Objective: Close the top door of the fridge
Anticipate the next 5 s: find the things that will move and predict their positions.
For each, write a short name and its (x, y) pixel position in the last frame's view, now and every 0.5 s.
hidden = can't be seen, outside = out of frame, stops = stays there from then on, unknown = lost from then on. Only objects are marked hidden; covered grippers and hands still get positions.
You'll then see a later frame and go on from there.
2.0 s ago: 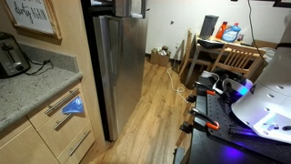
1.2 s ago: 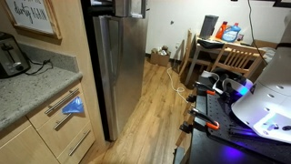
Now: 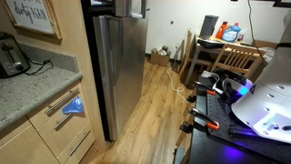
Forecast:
stainless steel top fridge door: (130, 8) (130, 8) (130, 8) (130, 8) (130, 8) (129, 8) (128, 8) (127, 8) (125, 7) (123, 7) (121, 6)

